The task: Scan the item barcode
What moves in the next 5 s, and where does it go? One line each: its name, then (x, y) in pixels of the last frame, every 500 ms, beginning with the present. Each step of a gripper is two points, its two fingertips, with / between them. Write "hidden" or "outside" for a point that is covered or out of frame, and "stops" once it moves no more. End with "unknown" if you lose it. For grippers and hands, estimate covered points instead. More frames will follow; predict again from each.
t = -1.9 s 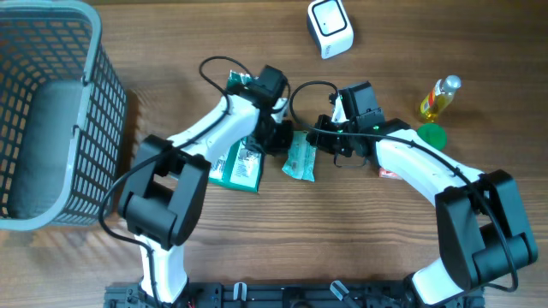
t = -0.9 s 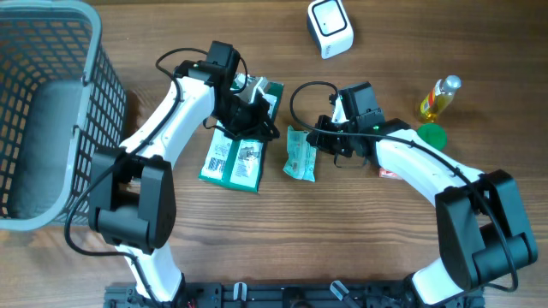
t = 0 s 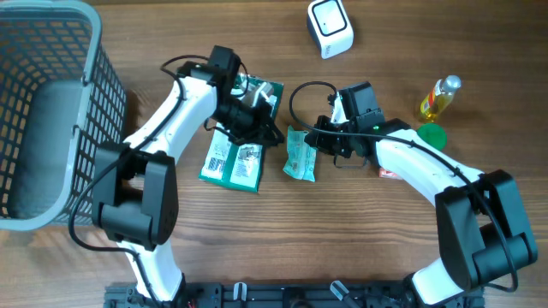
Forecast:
robot's left gripper: (282, 141)/(282, 141) (290, 154)/(290, 154) (298, 161)/(298, 161) (291, 164)/(291, 164) (278, 140)/(278, 140) (291, 129)/(291, 129) (297, 139)/(297, 139) stops
robot's right gripper: (307, 139)/(307, 139) (306, 141)/(306, 141) (313, 140)/(313, 140) (314, 144)/(315, 144) (322, 147)/(322, 147) (321, 154)/(322, 154) (310, 159)/(310, 159) (297, 163)/(297, 163) (301, 180)/(301, 180) (313, 176)/(313, 176) (301, 165)/(302, 165)

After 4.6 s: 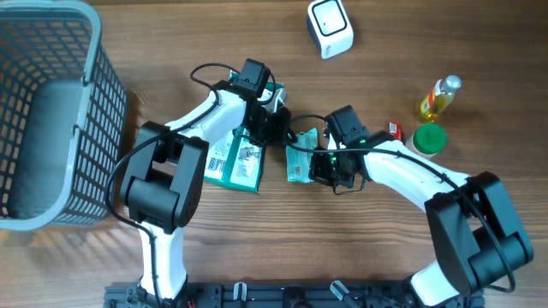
robot's left gripper: (294, 141)/(294, 141) (294, 141)/(294, 141) (293, 141)/(293, 141) (289, 138)/(289, 138) (275, 143)/(275, 143) (270, 144)/(270, 144) (284, 142)/(284, 142) (292, 141)/(292, 141) (282, 147)/(282, 147) (280, 158)/(280, 158) (280, 158)/(280, 158)
robot's right gripper: (311, 177)/(311, 177) (301, 164)/(301, 164) (293, 173)/(293, 173) (299, 184)/(299, 184) (322, 147)/(322, 147) (331, 155)/(335, 156) (321, 169)/(326, 171) (307, 191)/(313, 192) (319, 140)/(341, 144) (320, 139)/(338, 141) (313, 142)/(326, 146)

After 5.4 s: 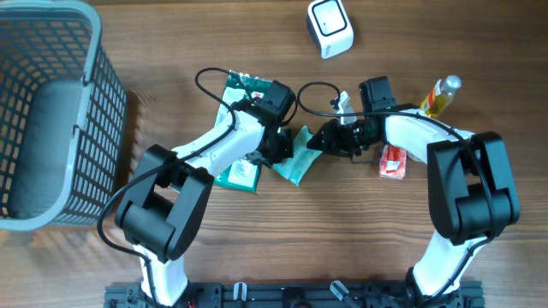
small teal packet: (300, 155) (298, 155) (297, 156) (298, 152) (300, 146) (310, 90) (323, 21) (336, 10) (344, 16) hidden (355, 65)
robot's left gripper: (280, 158)/(280, 158) (280, 158)/(280, 158) (280, 156)/(280, 156) (196, 115)/(224, 104) (186, 118)/(222, 102) stops
robot's right gripper: (309, 145)/(317, 148) (310, 146)/(312, 147) (311, 147)/(313, 148) (311, 147)/(313, 148) (312, 139)/(314, 139) (358, 44)/(363, 43) (336, 14)/(341, 11) outside (324, 7)/(326, 4) (311, 23)/(314, 20) (350, 47)/(354, 45)

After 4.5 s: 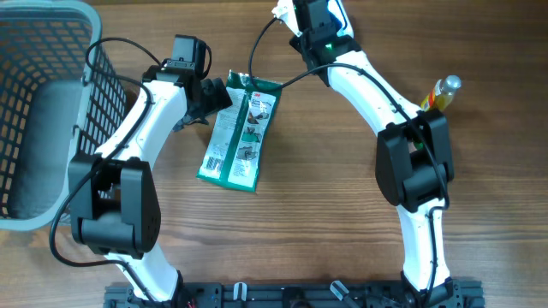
small teal packet: hidden (355, 65) (340, 146) (345, 153) (352, 160) (364, 162) (368, 162) stops
large green and white bag: (241, 132) (241, 132) (241, 132) (241, 132) (241, 132) (241, 132) (241, 132) (241, 132) (241, 132) (244, 133) (259, 140)
robot's left gripper: (186, 118)/(222, 102) (186, 118)/(222, 102) (186, 118)/(222, 102) (186, 118)/(222, 102) (186, 118)/(222, 102) (186, 118)/(222, 102) (186, 118)/(222, 102) (186, 118)/(222, 102) (186, 122)/(222, 106) (211, 126)/(211, 126) (229, 132)/(230, 132)
robot's right gripper: (311, 23)/(314, 20) (350, 47)/(354, 45) (344, 134)/(348, 133) (315, 124)/(335, 124) (312, 149)/(332, 155) (332, 152)/(352, 159) (297, 135)/(331, 143) (280, 148)/(289, 149) (288, 156)/(292, 156) (285, 155)/(295, 156) (283, 154)/(302, 156)

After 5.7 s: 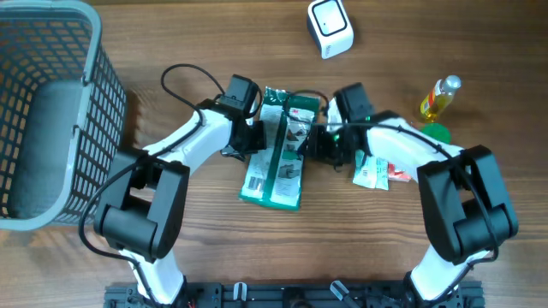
large green and white bag: (280, 149) (283, 151) (283, 149) (283, 148) (281, 149) (279, 149) (279, 149) (279, 150) (290, 127) (301, 104) hidden
robot's left gripper: (256, 148)/(256, 148) (259, 149)/(260, 149) (259, 149)/(260, 149) (259, 149)/(261, 149) (260, 149)/(260, 149) (209, 104)/(216, 101) (180, 117)/(216, 101) stops
robot's right gripper: (299, 152)/(312, 157) (285, 161)/(294, 165) (283, 163)/(283, 163) (281, 162)/(283, 163) (279, 163)/(279, 163) (278, 163)/(278, 163) (278, 163)/(278, 163) (279, 165)/(279, 165) (283, 165)/(283, 165) (323, 69)/(324, 69) (333, 34)/(334, 33)

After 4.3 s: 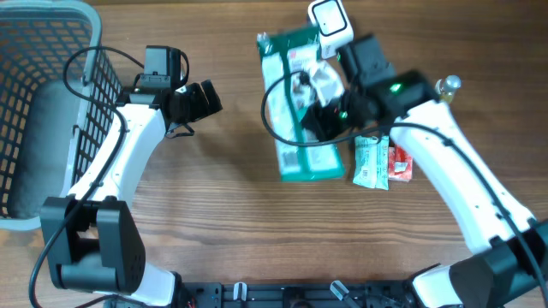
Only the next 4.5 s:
large green and white bag: (301, 104) hidden hidden (341, 5) (322, 9) hidden hidden (294, 153) stops
robot's right gripper: (305, 121)/(305, 121) (337, 51)/(337, 50) (329, 12)/(329, 11) outside (308, 15)/(308, 15) (304, 31)/(304, 31) (311, 102)/(313, 101) (296, 139)/(333, 132) (285, 104)/(321, 97) (284, 101)/(320, 95)

